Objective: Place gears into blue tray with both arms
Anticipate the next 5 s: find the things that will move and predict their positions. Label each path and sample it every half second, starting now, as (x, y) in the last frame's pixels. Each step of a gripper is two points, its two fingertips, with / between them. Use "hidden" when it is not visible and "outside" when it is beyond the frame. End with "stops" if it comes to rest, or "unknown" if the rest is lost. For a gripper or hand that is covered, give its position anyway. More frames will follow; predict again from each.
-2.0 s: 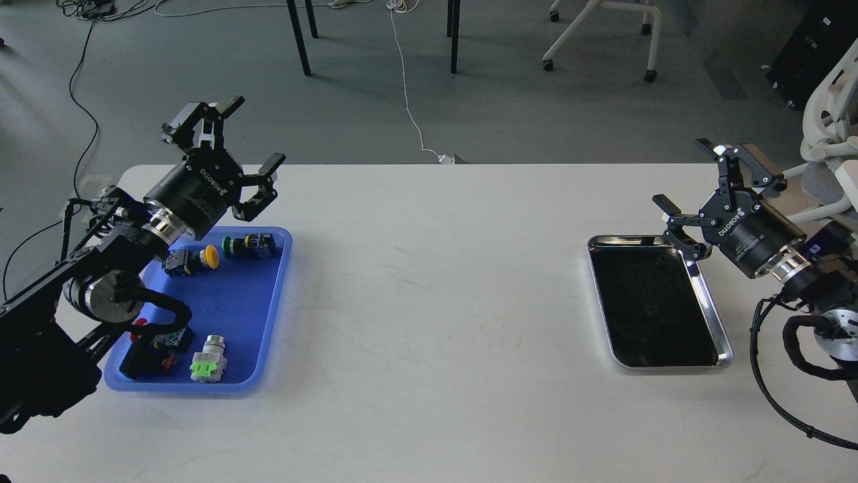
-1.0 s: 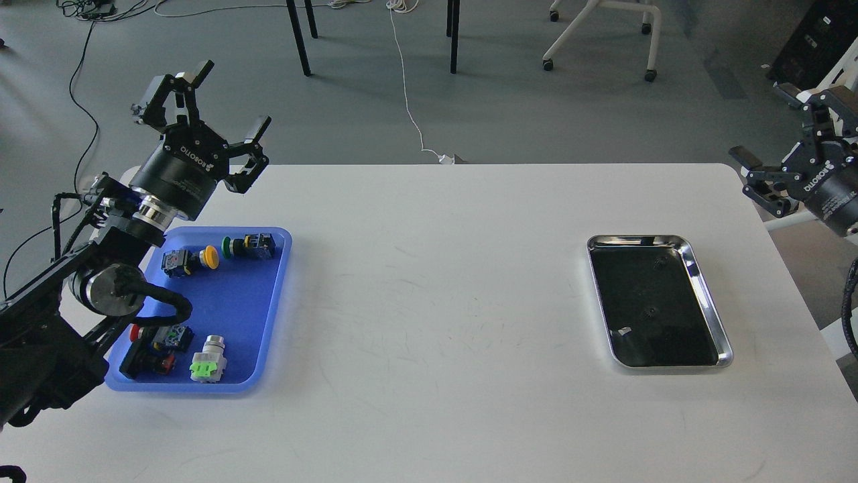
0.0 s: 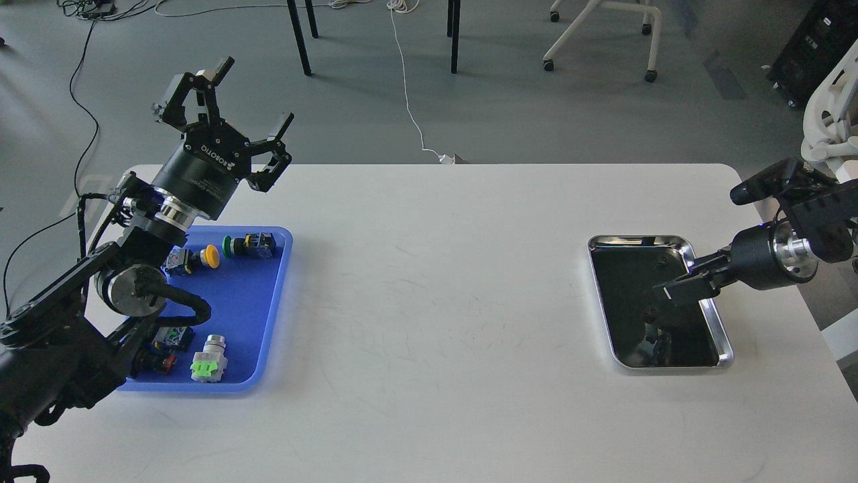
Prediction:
small black gear: (652, 311) (652, 311) (652, 311) (652, 311) (652, 311) (649, 309) (594, 253) (507, 293) (465, 318) (451, 334) (451, 334)
robot's left gripper: (228, 64)/(285, 113) (228, 63)/(285, 112) (227, 62)/(284, 111) (220, 58)/(278, 107) (218, 58)/(277, 107) (217, 56)/(276, 105) (213, 50)/(273, 99) (210, 50)/(271, 99) (204, 49)/(266, 98) (196, 47)/(259, 96) (194, 51)/(257, 100)
robot's right gripper: (658, 297)/(694, 273) (650, 310)/(676, 288) (642, 313)/(664, 293) (637, 320)/(659, 300) (641, 321)/(654, 310) (645, 316)/(652, 311) (596, 251)/(602, 245) (490, 296)/(495, 288) (463, 327)/(469, 318) (447, 335)/(452, 325) (447, 344)/(462, 316)

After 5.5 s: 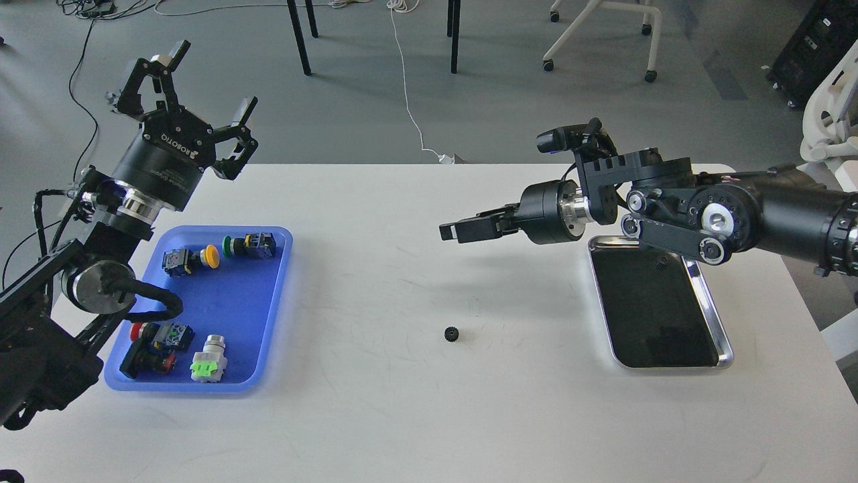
small black gear: (452, 334) (452, 334) (452, 334) (452, 334) (452, 334) (452, 334) (452, 334) (437, 308) (313, 237) (205, 290) (193, 294)
robot's left gripper: (185, 49)/(249, 98) (304, 98)/(326, 145) (440, 282)/(410, 257) (483, 348)/(462, 301) (474, 347)/(458, 313) (466, 346)/(452, 317) (458, 342)/(455, 334) (447, 318)/(444, 311) (316, 244)/(312, 237) (214, 296)/(208, 289) (197, 303)/(182, 288)
robot's right gripper: (448, 217)/(484, 213) (609, 120)/(587, 173) (710, 160)/(674, 208) (743, 150)/(703, 199) (744, 150)/(705, 200) (744, 151)/(705, 200) (745, 152)/(706, 201) (745, 154)/(706, 204) (744, 156)/(705, 206) (738, 157)/(700, 207) (737, 159)/(700, 209)

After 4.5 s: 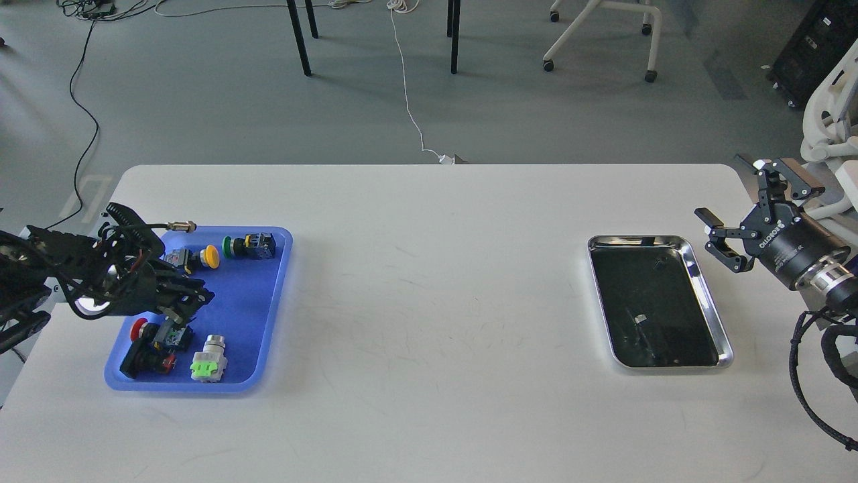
robot's left gripper: (213, 296)/(207, 290) (198, 303)/(181, 288) (234, 263)/(199, 232) (355, 113)/(345, 146) (317, 102)/(344, 152) (303, 94)/(335, 145) (301, 98)/(332, 149) (300, 101)/(332, 151) (298, 103)/(330, 154) stops
robot's right gripper: (738, 157)/(700, 207) (737, 159)/(700, 209) (740, 157)/(703, 207) (731, 163)/(700, 213) (689, 162)/(713, 189) (645, 214)/(688, 202) (645, 254)/(685, 235) (654, 269)/(694, 252) (649, 269)/(687, 252) (641, 270)/(677, 254) (644, 271)/(677, 256)

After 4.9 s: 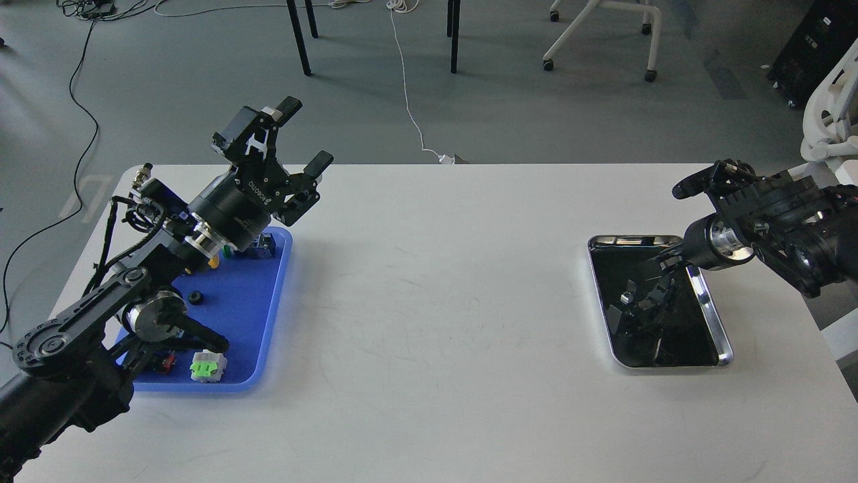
small black gear: (661, 263) (661, 263) (661, 263) (661, 263) (661, 263) (661, 263) (661, 263) (660, 263) (655, 262) (641, 258) (623, 246)
robot's left gripper: (294, 103)/(326, 153) (282, 106)/(317, 156) (284, 107)/(318, 157) (283, 107)/(318, 156) (279, 106)/(314, 155) (279, 106)/(315, 155) (273, 102)/(309, 152) stops
robot's right gripper: (643, 271)/(678, 256) (648, 273)/(676, 261) (654, 269)/(682, 257) (652, 269)/(679, 257) (645, 269)/(672, 257) (647, 269)/(674, 257) (648, 268)/(670, 259) (653, 268)/(665, 262) (653, 266)/(660, 263) (641, 260)/(649, 257) (622, 247)/(630, 244)

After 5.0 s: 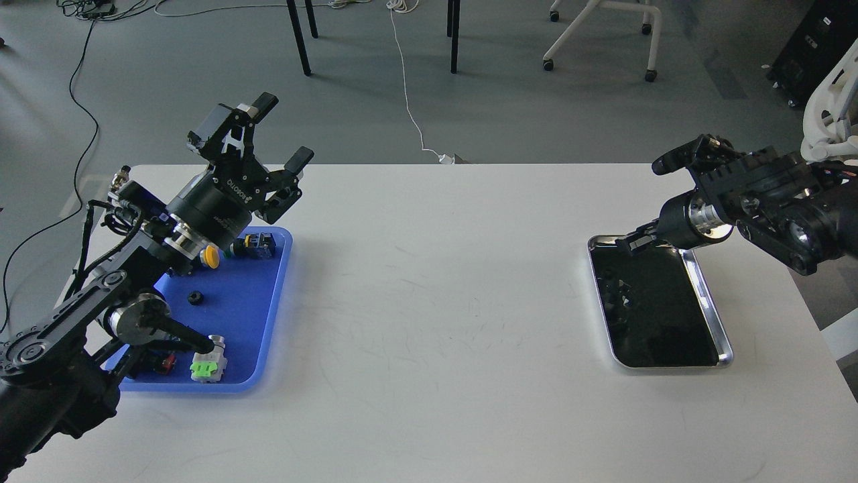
small black gear: (622, 246) (535, 229) (454, 285) (456, 303) (460, 308) (464, 312) stops
robot's left gripper: (270, 100)/(306, 149) (270, 99)/(306, 149) (261, 95)/(298, 145) (260, 94)/(297, 144) (259, 94)/(296, 144) (258, 94)/(295, 144) (265, 99)/(296, 147) (434, 263)/(406, 256) (497, 332)/(473, 288) (493, 328)/(474, 292) (488, 327)/(474, 299)
robot's right gripper: (622, 247)/(630, 243) (540, 228)/(546, 223) (453, 286)/(459, 279) (457, 304)/(462, 296) (458, 317)/(470, 302) (434, 311)/(465, 280) (483, 156)/(505, 186) (716, 134)/(677, 182) (745, 150)/(700, 195) stops

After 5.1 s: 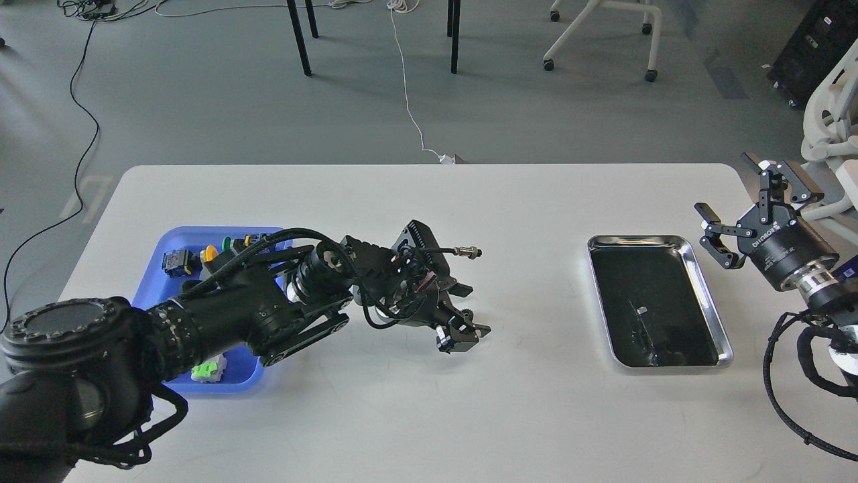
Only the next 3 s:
small black gear: (466, 315) (466, 315) (387, 302) (279, 283) (227, 286) (228, 294) (229, 299)
robot's left gripper: (483, 329)/(469, 303) (470, 326)/(465, 317) (473, 305)/(469, 297) (283, 261)/(278, 253) (231, 298)/(221, 285) (270, 266)/(237, 233) (282, 117)/(292, 160)
robot's right gripper: (744, 156)/(700, 202) (745, 156)/(701, 201) (744, 156)/(700, 202) (739, 155)/(696, 201) (735, 155)/(692, 201) (736, 153)/(693, 199) (691, 135)/(650, 183)

